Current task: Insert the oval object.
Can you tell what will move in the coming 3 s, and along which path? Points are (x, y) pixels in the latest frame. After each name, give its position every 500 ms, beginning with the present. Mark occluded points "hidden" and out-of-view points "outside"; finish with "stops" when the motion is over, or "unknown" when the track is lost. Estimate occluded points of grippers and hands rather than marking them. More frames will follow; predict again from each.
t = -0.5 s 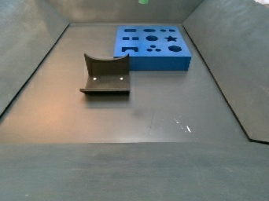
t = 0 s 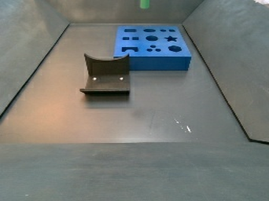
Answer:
green oval peg: (145, 4) (145, 7) (146, 11) (147, 12) (150, 14) (153, 15) (149, 16)

